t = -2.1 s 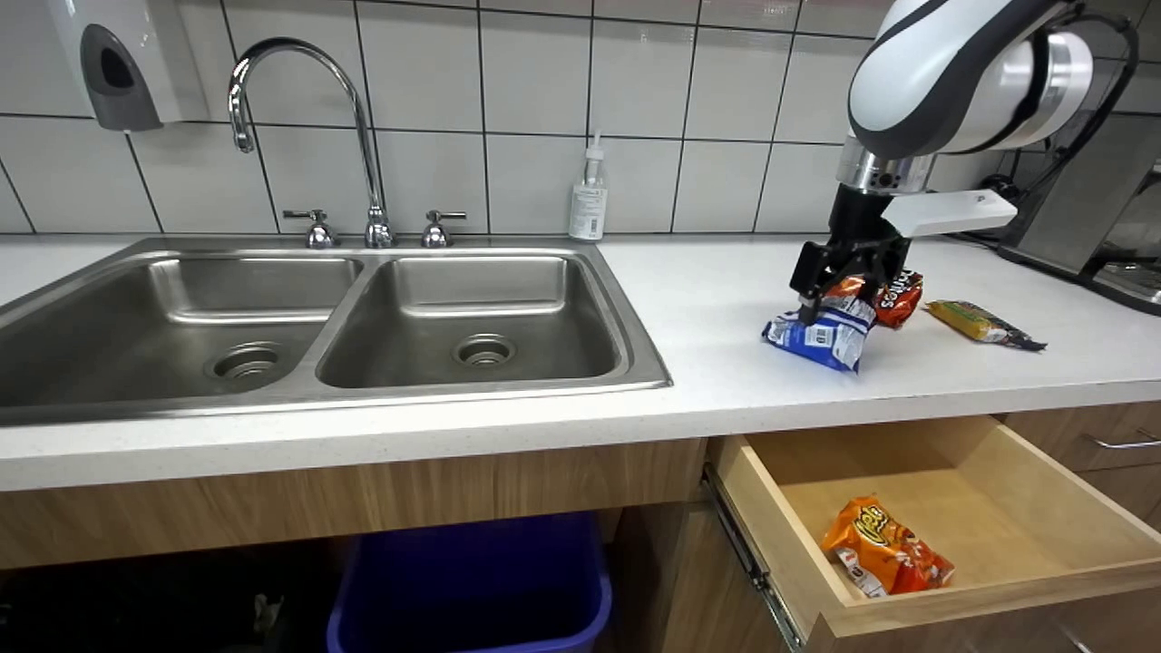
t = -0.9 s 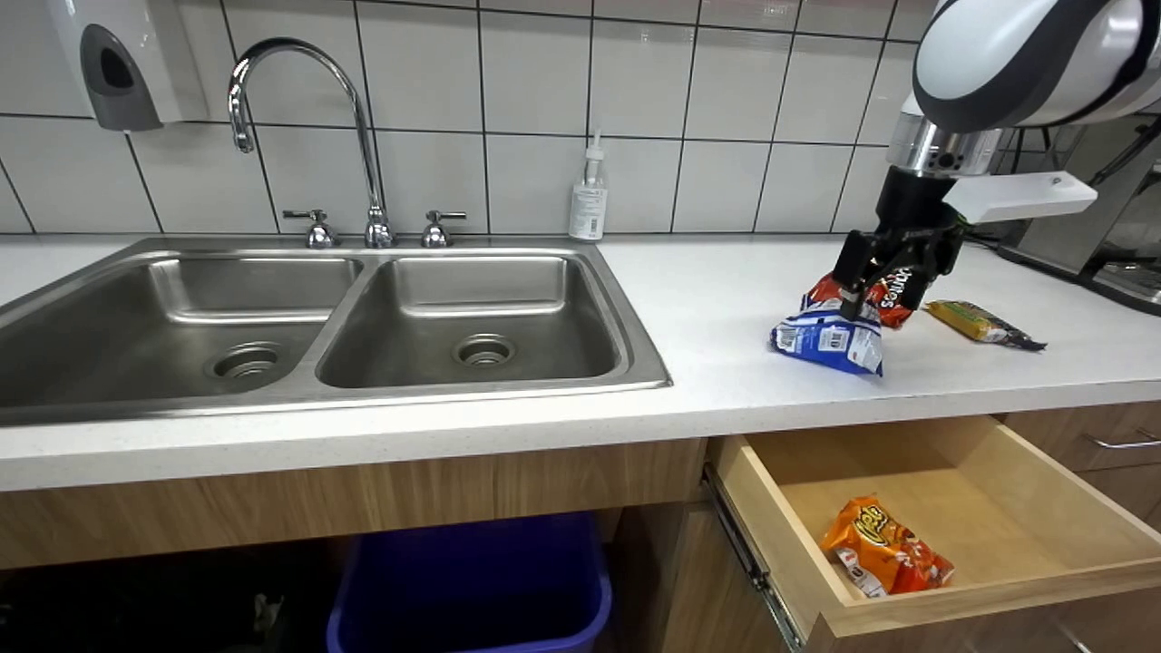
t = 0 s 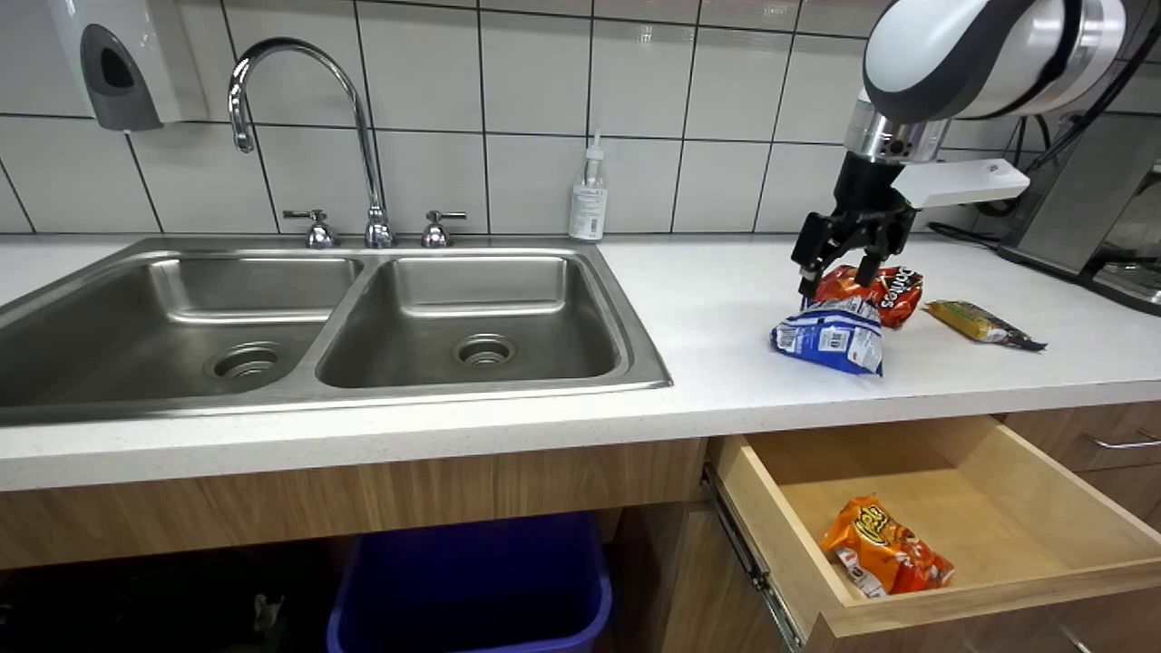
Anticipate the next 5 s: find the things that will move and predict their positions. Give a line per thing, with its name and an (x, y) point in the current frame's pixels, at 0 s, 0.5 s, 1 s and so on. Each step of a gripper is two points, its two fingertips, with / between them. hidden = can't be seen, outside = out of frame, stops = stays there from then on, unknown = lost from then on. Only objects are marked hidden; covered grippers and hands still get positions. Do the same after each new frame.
blue Doritos bag: (829, 337) (831, 337) (838, 336) (844, 340) (851, 345) (864, 356) (873, 371) (879, 386) (893, 412) (896, 430) (919, 463)
gripper: (858, 284)/(809, 296) (821, 294)/(776, 307) (803, 304)/(760, 317) (805, 306)/(762, 320) (814, 315)/(771, 329) (830, 322)/(786, 338) (848, 334)/(803, 351) (870, 351)/(822, 368) (897, 359)/(843, 375) (924, 371)/(863, 385) (943, 380)/(875, 392)

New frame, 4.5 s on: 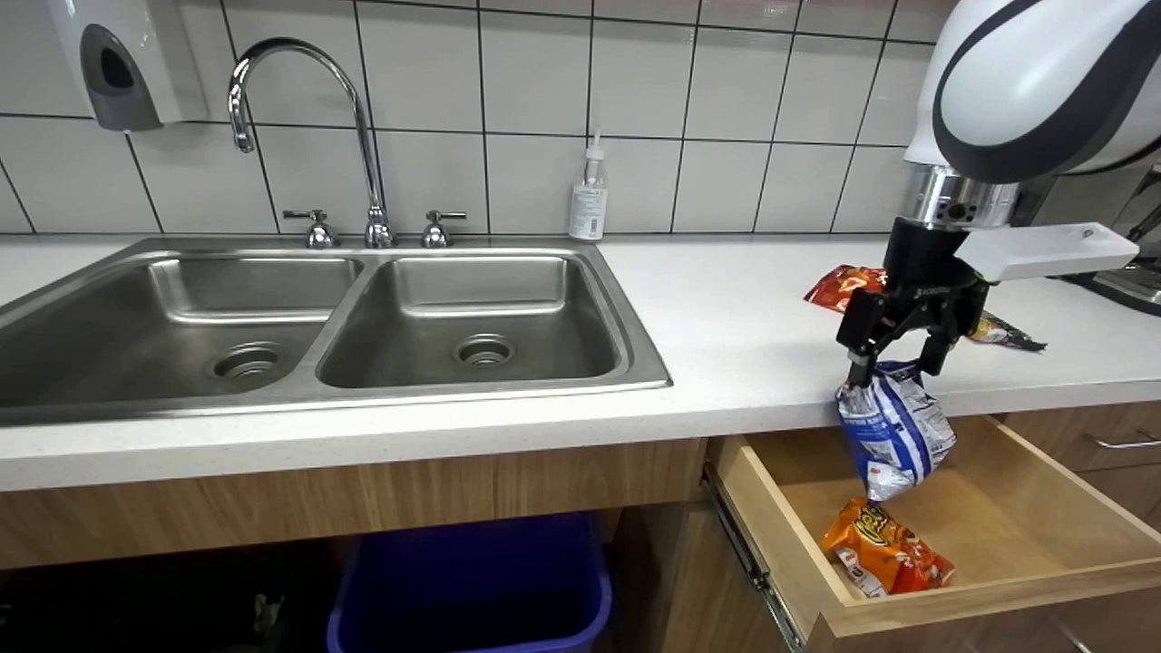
blue Doritos bag: (894, 428) (917, 461) (940, 493) (949, 506) stops
gripper: (922, 370)/(862, 384) (943, 380)/(875, 392) (943, 363)/(873, 372) (941, 333)/(871, 339) (928, 308)/(861, 312) (911, 281)/(849, 285) (905, 266)/(846, 269) (915, 255)/(858, 256) (920, 247)/(865, 249) (905, 259)/(853, 261) (896, 273)/(845, 275)

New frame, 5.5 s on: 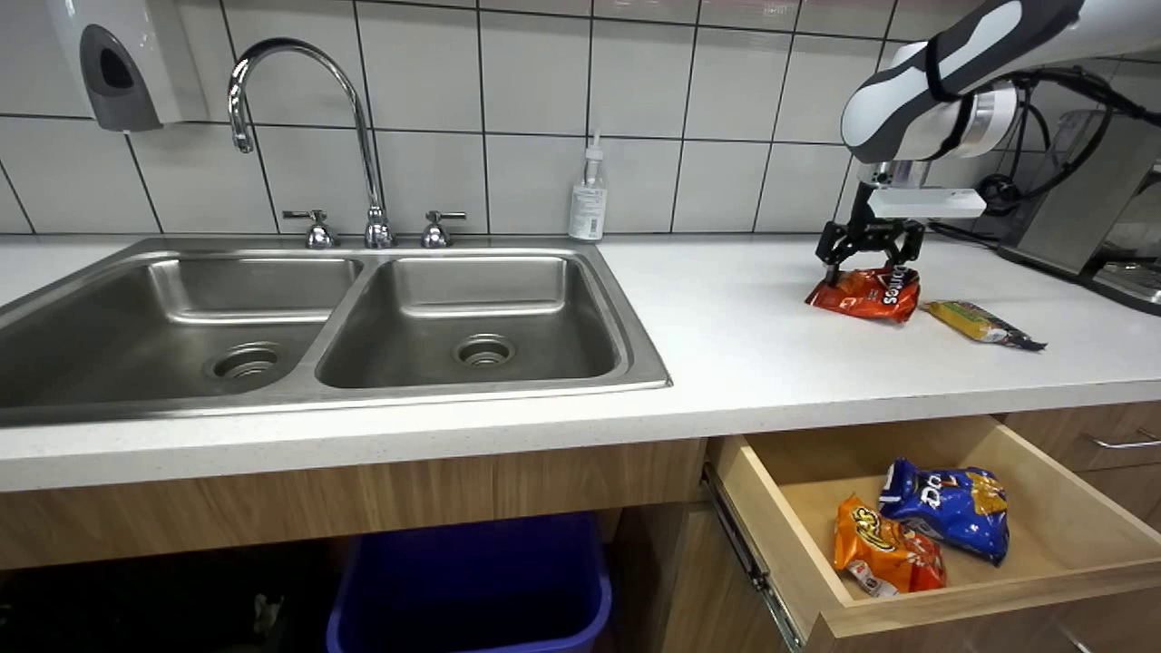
red Doritos bag: (865, 294) (856, 293) (846, 298) (845, 304) (856, 315) (867, 328) (879, 341) (885, 356) (888, 374) (889, 419) (883, 464)
gripper: (885, 283)/(834, 285) (872, 285)/(822, 288) (859, 294)/(809, 297) (859, 297)/(808, 300) (881, 312)/(826, 315) (907, 326)/(848, 329) (924, 338)/(863, 341) (922, 351)/(860, 355) (923, 370)/(857, 375) (935, 390)/(863, 395) (968, 409)/(891, 414)

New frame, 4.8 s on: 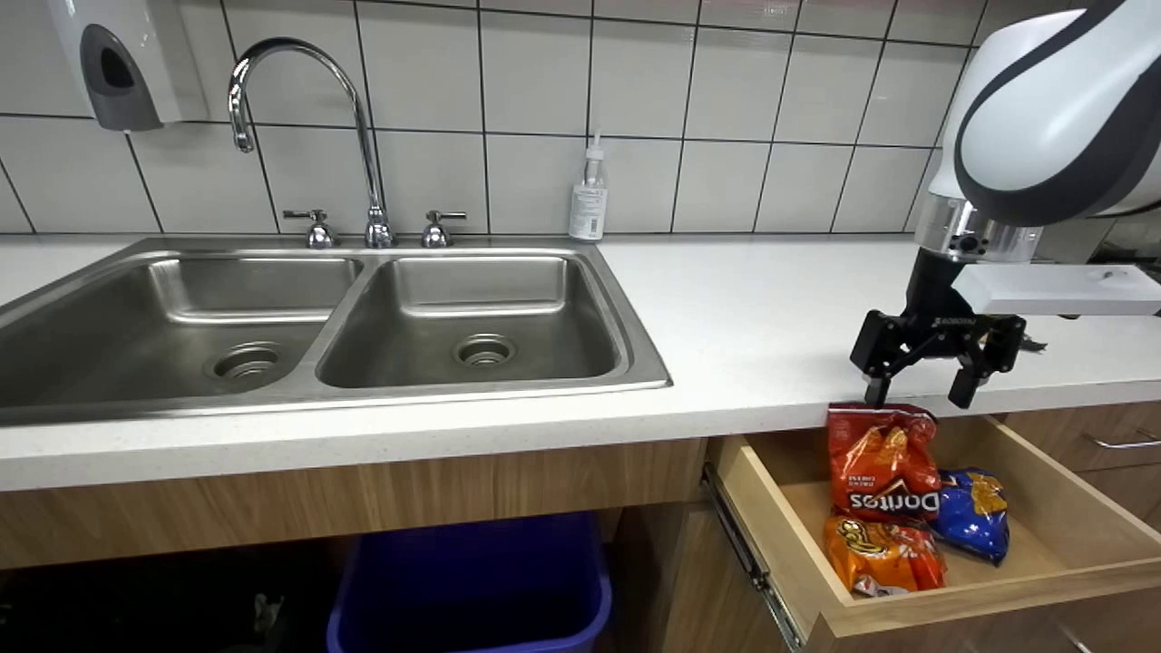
gripper: (952, 402)/(877, 406) (999, 419)/(919, 426) (1037, 439)/(952, 446) (1075, 472)/(986, 482) (1080, 477)/(993, 490) (1097, 507)/(1012, 524) (1122, 543)/(1037, 566) (1144, 580)/(1058, 605) outside/(1082, 636) outside/(1100, 643) (1149, 591)/(1074, 629)

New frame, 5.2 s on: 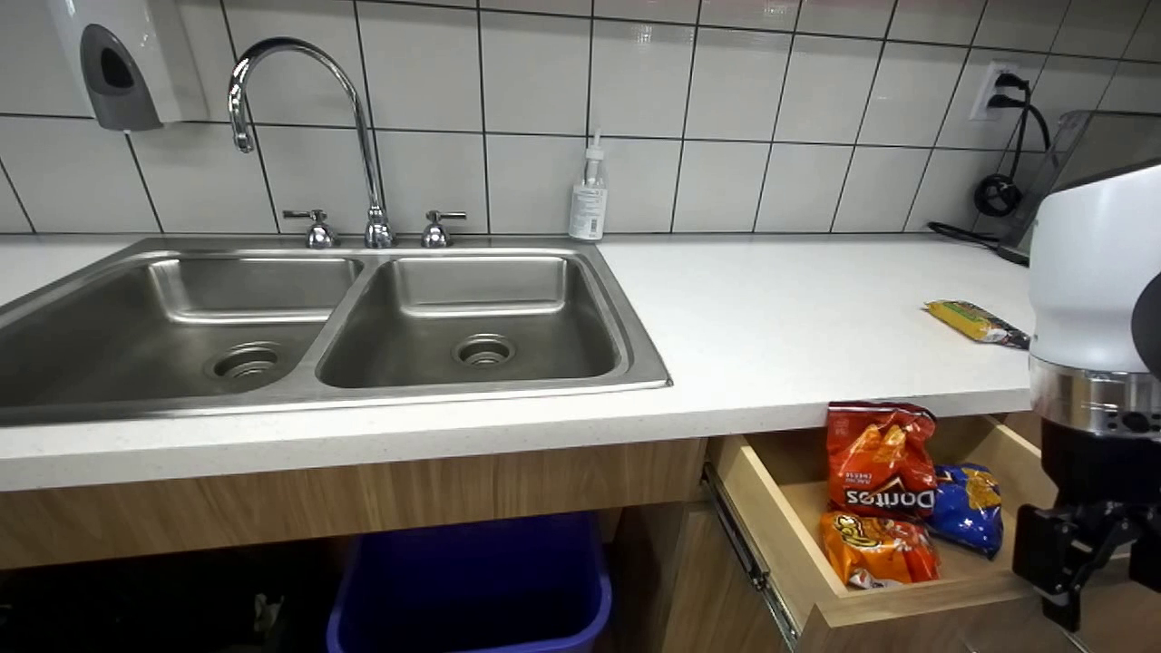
blue Doritos bag: (947, 502) (934, 491) (927, 484) (919, 477) (911, 468) (897, 456) (885, 446) (873, 436) (865, 426) (854, 417) hidden
red Doritos bag: (880, 461) (872, 455) (862, 457) (851, 456) (840, 454) (828, 448) (815, 441) (803, 434) (795, 426) (786, 417) hidden
orange Cheetos bag: (878, 550) (865, 536) (860, 528) (851, 518) (842, 508) (830, 493) (822, 482) (813, 471) (805, 461) (798, 451) (787, 441)
wooden drawer: (934, 535) (923, 522) (916, 515) (907, 506) (898, 497) (886, 484) (876, 474) (866, 465) (858, 457) (848, 449) (840, 439)
gripper: (1138, 585)/(1065, 623) (1113, 568)/(1038, 600) (1101, 559)/(1026, 590) (1083, 551)/(1008, 578) (1062, 552)/(985, 574) (1036, 535)/(959, 552) (1015, 517)/(940, 532) (1001, 505)/(927, 519) (987, 493)/(915, 507) (973, 481)/(903, 495) (959, 469)/(890, 482)

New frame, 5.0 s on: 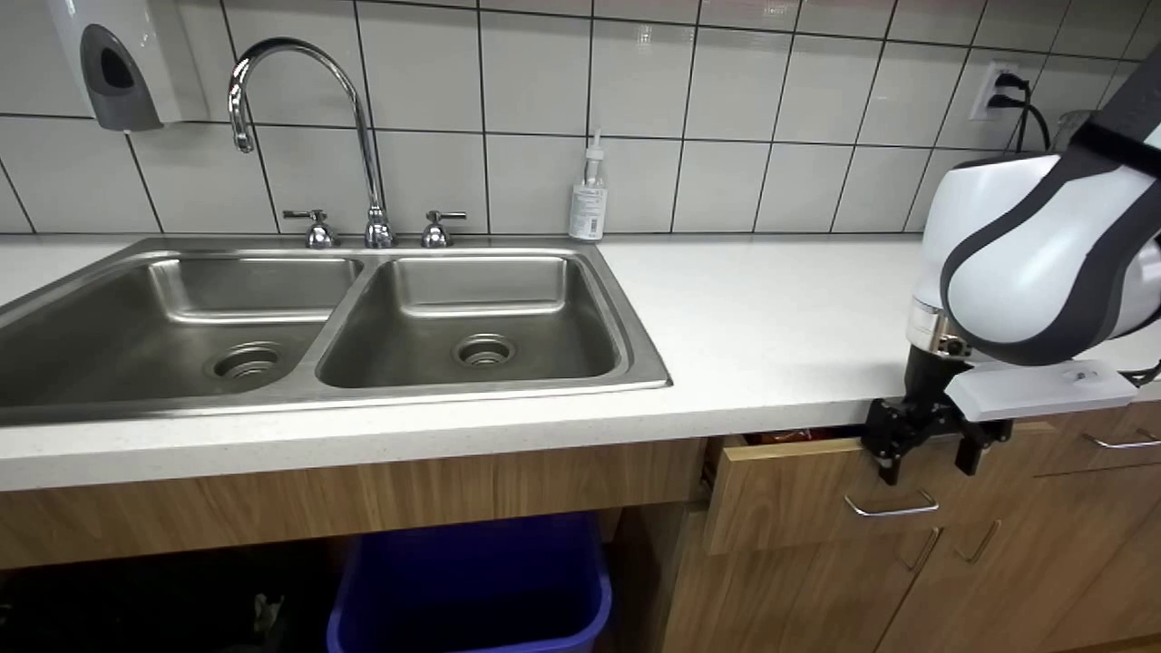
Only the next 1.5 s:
gripper: (959, 469)/(890, 482) (951, 462)/(883, 474) (950, 456)/(882, 468) (952, 425)/(882, 436)

